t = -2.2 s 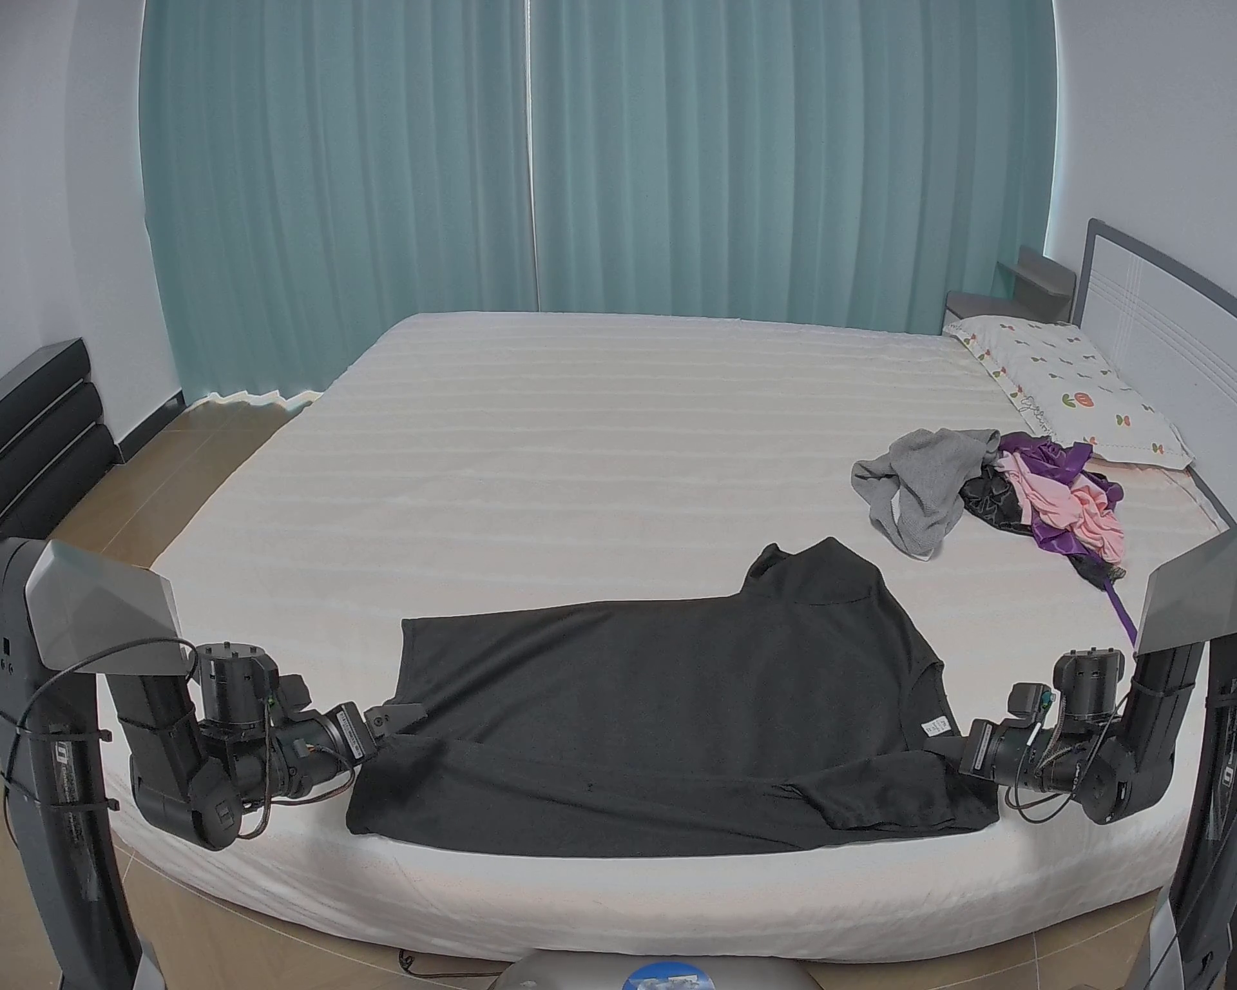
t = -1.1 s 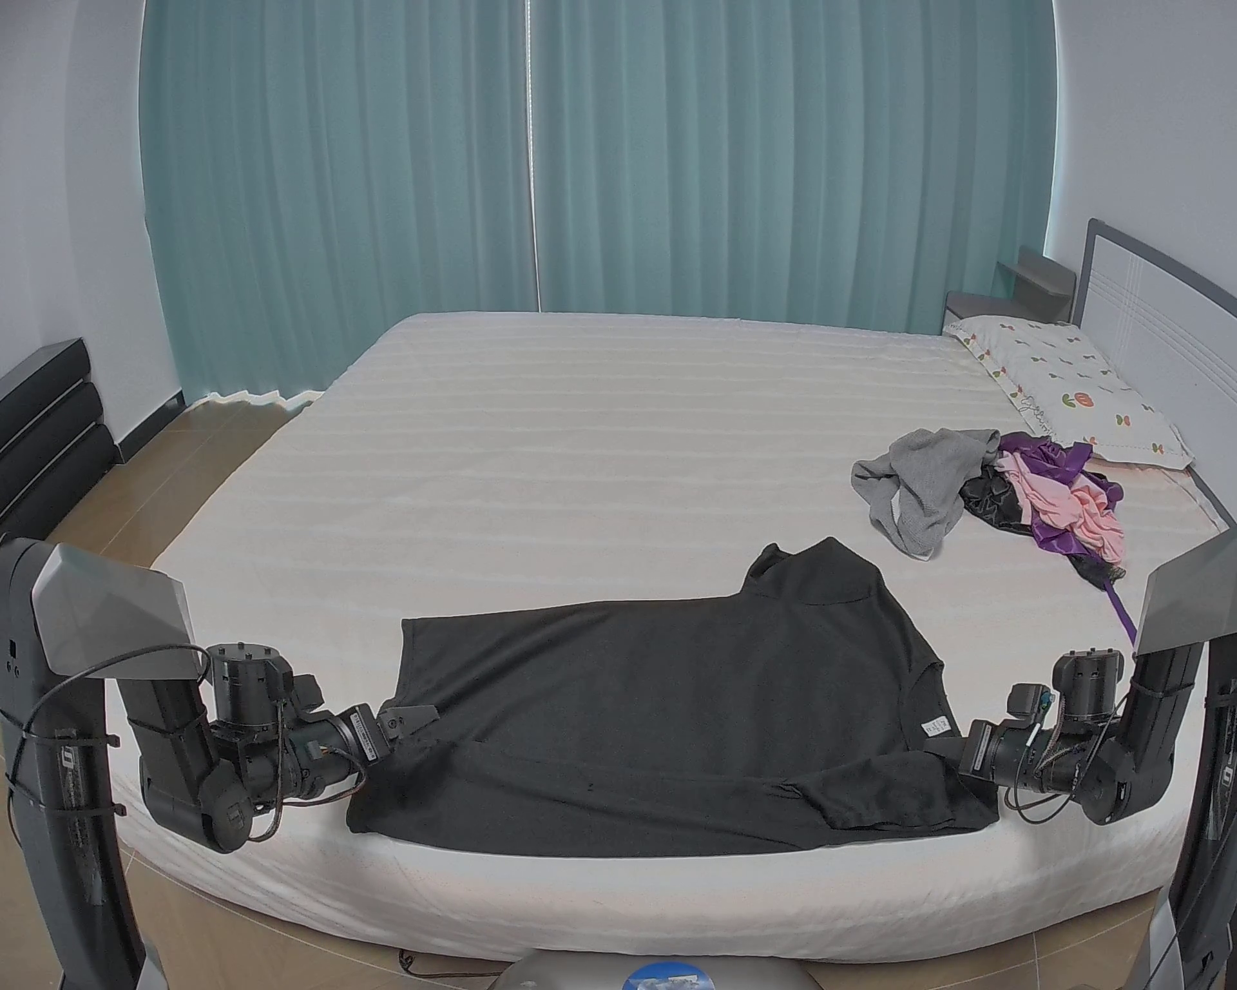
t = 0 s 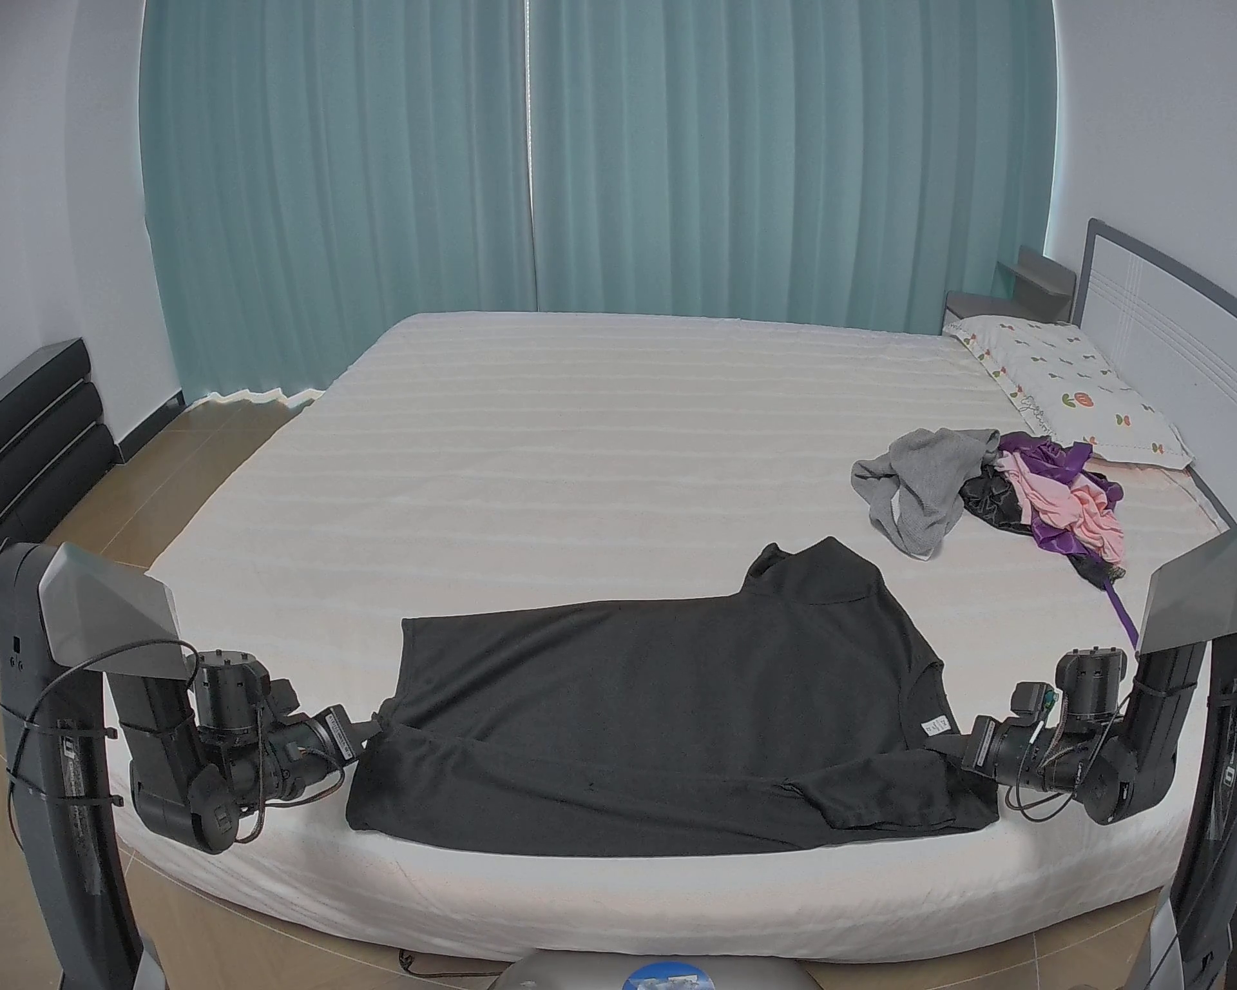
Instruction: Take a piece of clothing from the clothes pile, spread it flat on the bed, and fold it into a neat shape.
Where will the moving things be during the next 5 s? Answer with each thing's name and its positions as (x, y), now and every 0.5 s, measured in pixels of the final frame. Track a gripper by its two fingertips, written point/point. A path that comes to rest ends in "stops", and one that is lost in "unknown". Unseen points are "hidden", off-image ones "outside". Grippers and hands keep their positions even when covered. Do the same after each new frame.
robot's left gripper: (374, 728)/(377, 727) (360, 738)/(363, 737) (342, 735)/(345, 734) (336, 737)/(339, 735) (338, 744)/(341, 743) (327, 761)/(330, 760) (330, 770)/(333, 768) (352, 748)/(356, 746) (371, 739)/(374, 737) stops
robot's right gripper: (930, 745)/(932, 746) (963, 726)/(965, 727) (999, 702)/(1001, 703) (1012, 695)/(1014, 696) (1004, 704)/(1006, 705) (1010, 732)/(1012, 733) (1020, 739)/(1022, 740) (992, 711)/(994, 712) (955, 708)/(957, 709) (944, 707)/(946, 708) (938, 711)/(940, 712)

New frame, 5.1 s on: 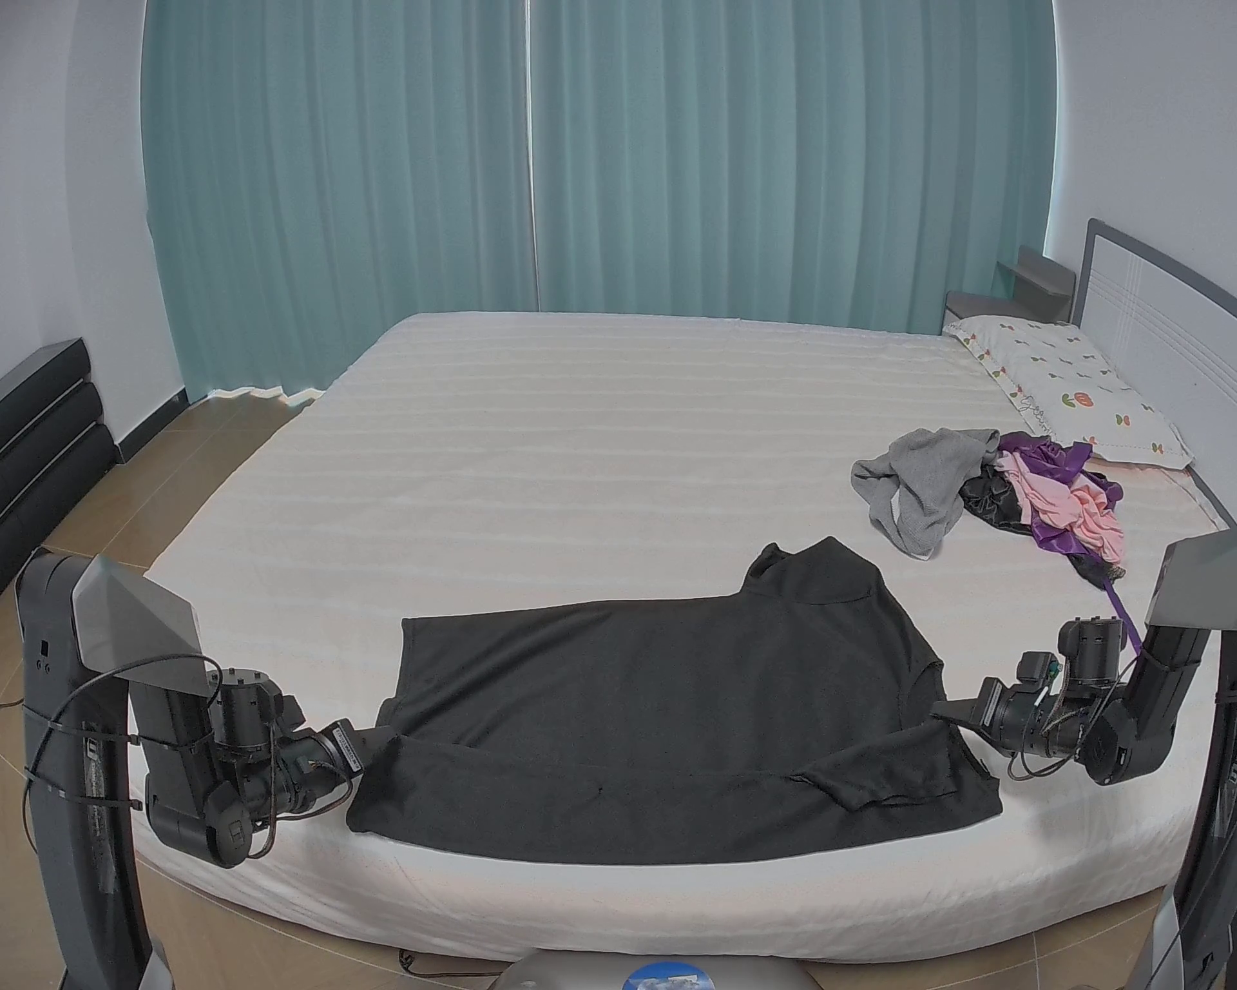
black T-shirt: (684, 725) (685, 739) (686, 753) stops
robot's left gripper: (365, 748)/(390, 733) (343, 757)/(396, 724) (335, 736)/(379, 689) (334, 729)/(377, 680) (351, 671)/(394, 620) (386, 657)/(438, 618) (402, 660)/(432, 639) (393, 619)/(396, 617) (393, 618)/(396, 616) (393, 627)/(396, 624) (392, 634)/(394, 632)
robot's right gripper: (935, 711)/(941, 716) (935, 683)/(968, 724) (945, 671)/(974, 717) (940, 681)/(969, 727) (938, 686)/(967, 731) (935, 689)/(965, 733) (932, 692)/(961, 734) (928, 696)/(958, 738) (936, 668)/(967, 711) (895, 597)/(937, 638) (864, 572)/(916, 605)

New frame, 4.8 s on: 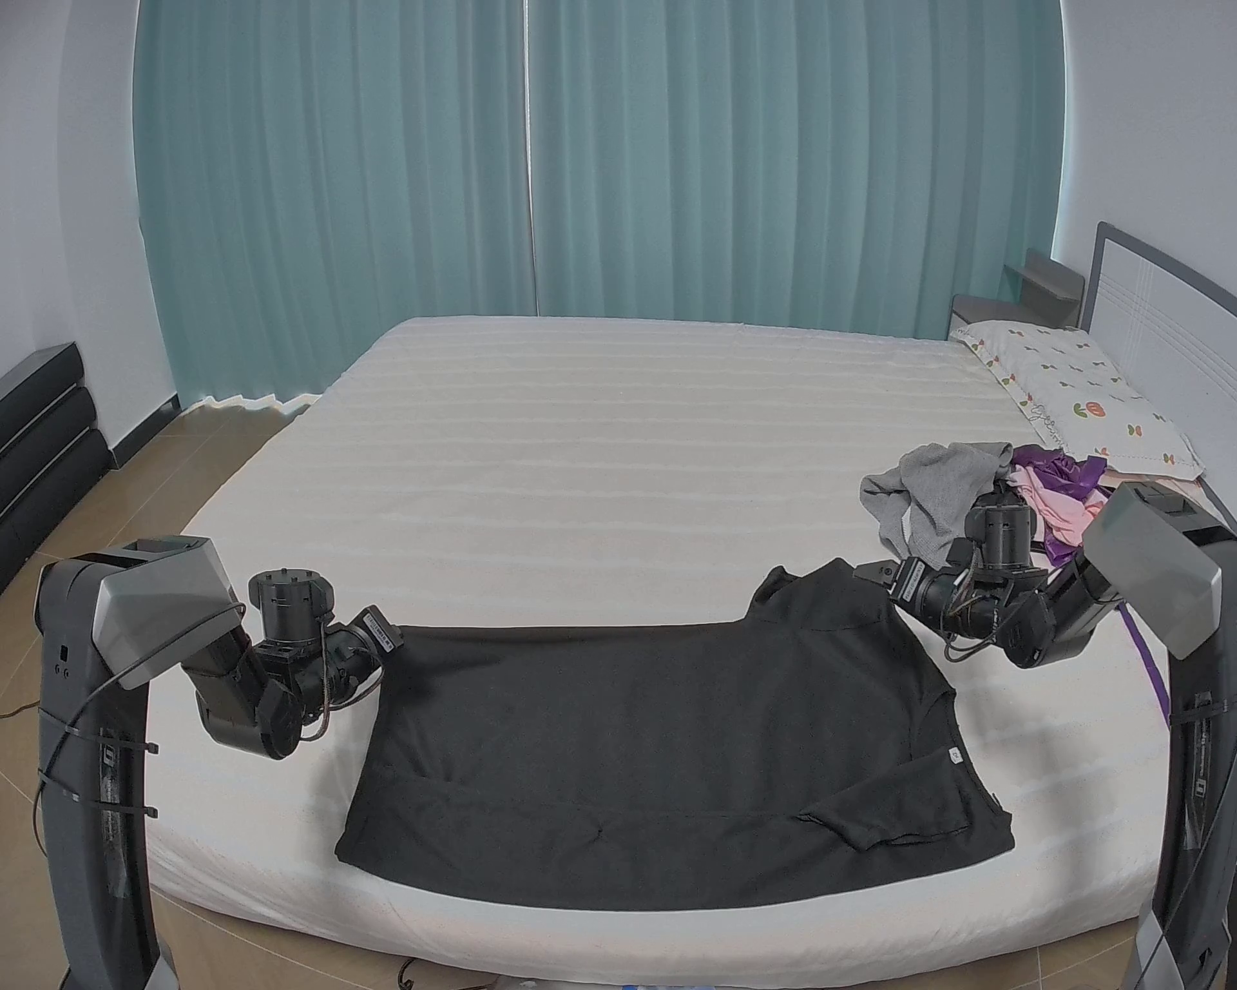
black T-shirt: (680, 758) (680, 758) (678, 751) (676, 743) (673, 737) (671, 731) (672, 742) (673, 756) (678, 783) (678, 791) (678, 795)
robot's left gripper: (392, 635)/(395, 632) (392, 632)/(395, 630) (391, 632)/(394, 629) (383, 615)/(385, 612) (361, 590)/(364, 588) (357, 586)/(360, 583) (358, 605)/(361, 602) (350, 630)/(353, 627) (345, 678)/(348, 676) (344, 725)/(347, 723) (348, 758)/(357, 753)
robot's right gripper: (861, 578)/(911, 614) (862, 583)/(913, 615) (885, 611)/(888, 613) (917, 596)/(920, 598) (923, 584)/(926, 586) (934, 566)/(936, 568) (932, 585)/(935, 588) (938, 618)/(941, 621) (945, 674)/(948, 676) (956, 717)/(959, 718) (953, 748)/(960, 751)

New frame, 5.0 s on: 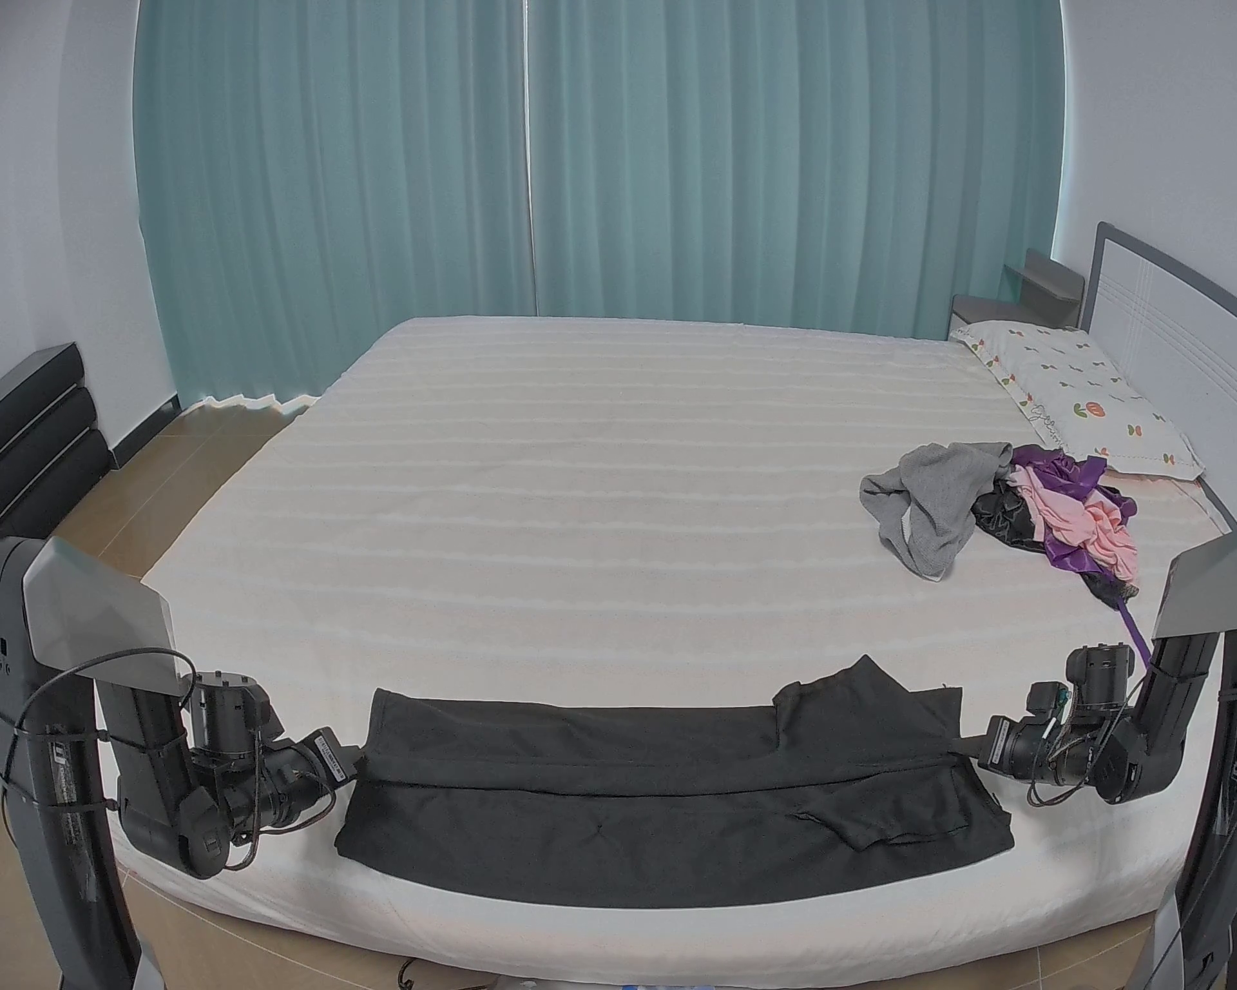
robot's left gripper: (348, 758)/(357, 753) (324, 754)/(380, 713) (349, 714)/(401, 666) (382, 690)/(385, 687) (367, 687)/(370, 685) (373, 691)/(375, 688) (374, 692)/(376, 689) (374, 693)/(377, 690) (374, 693)/(377, 690) (367, 706)/(389, 684) (343, 716)/(384, 658)
robot's right gripper: (953, 748)/(960, 751) (946, 683)/(987, 715) (937, 655)/(971, 703) (932, 662)/(969, 709) (931, 666)/(954, 692) (950, 659)/(952, 661) (938, 662)/(970, 700) (920, 674)/(961, 715) (939, 687)/(942, 689) (939, 680)/(951, 691) (920, 641)/(959, 679)

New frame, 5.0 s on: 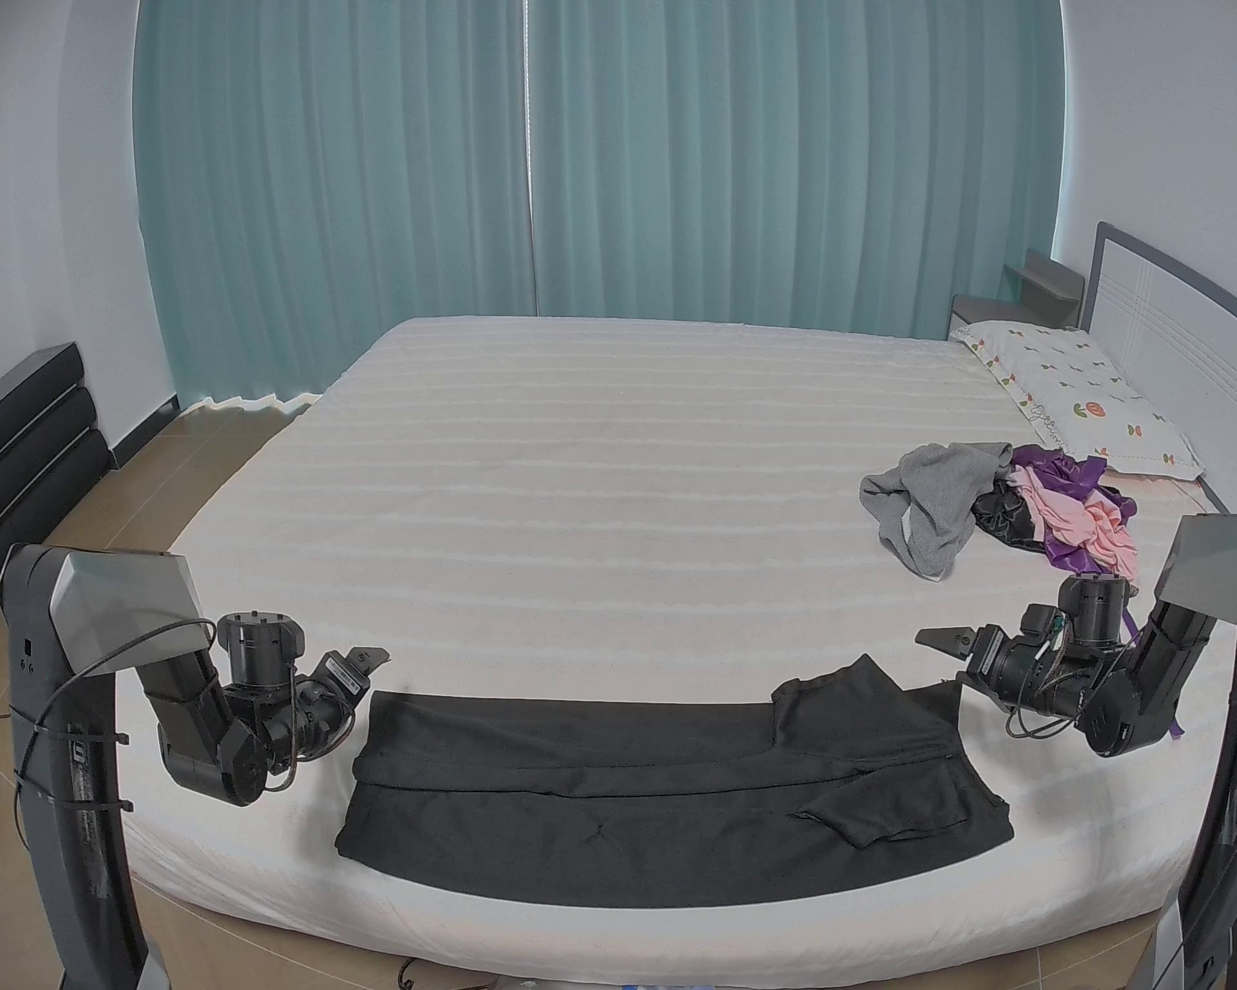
robot's left gripper: (343, 716)/(384, 658) (333, 717)/(373, 658) (333, 718)/(373, 658) (333, 718)/(374, 659) (333, 725)/(373, 665) (334, 764)/(380, 704) (354, 775)/(407, 718) (370, 745)/(373, 742) (372, 723)/(375, 720) stops
robot's right gripper: (920, 641)/(959, 679) (883, 678)/(928, 706) (885, 695)/(921, 711) (920, 717)/(922, 718) (932, 733)/(935, 734) (918, 730)/(961, 746) (948, 720)/(991, 759) (930, 734)/(980, 777) (917, 730)/(965, 781) (911, 721)/(957, 776) (928, 752)/(931, 755)

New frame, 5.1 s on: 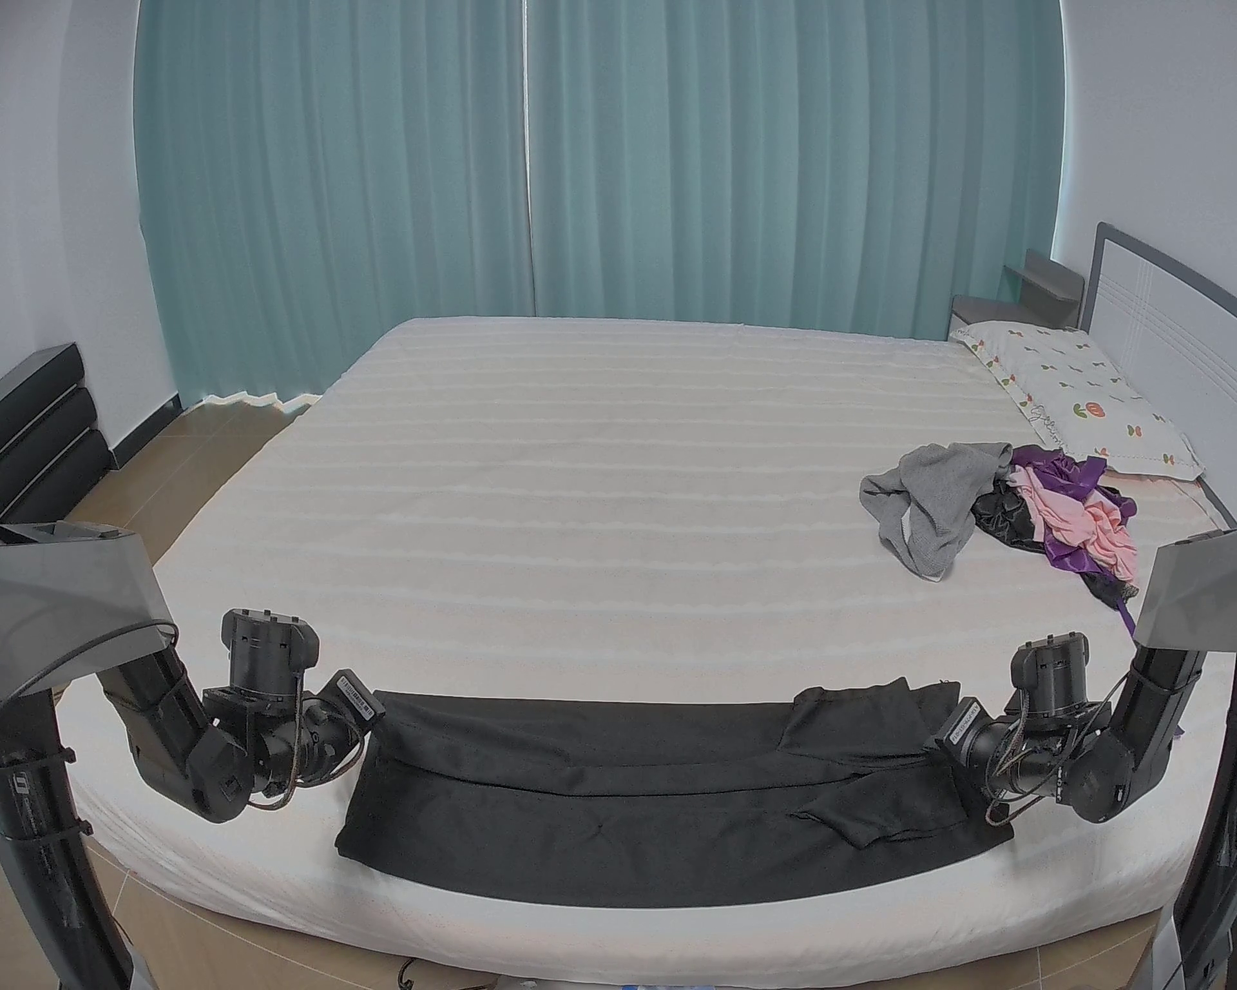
black T-shirt: (677, 795) (673, 783) (669, 756) (670, 766) (672, 785) stops
robot's left gripper: (371, 718)/(374, 715) (373, 671)/(376, 668) (353, 585)/(355, 581) (350, 683)/(354, 680) (363, 750)/(370, 745) (333, 726)/(391, 677) (358, 704)/(412, 652) (382, 686)/(385, 683) (378, 676)/(381, 673) (379, 677)/(382, 674) (354, 706)/(400, 650)
robot's right gripper: (929, 748)/(932, 751) (927, 672)/(929, 676) (931, 584)/(933, 588) (931, 680)/(934, 683) (922, 736)/(932, 745) (925, 662)/(967, 713) (920, 656)/(959, 706) (915, 658)/(954, 708) (928, 667)/(946, 690) (946, 669)/(949, 673) (933, 651)/(970, 702)

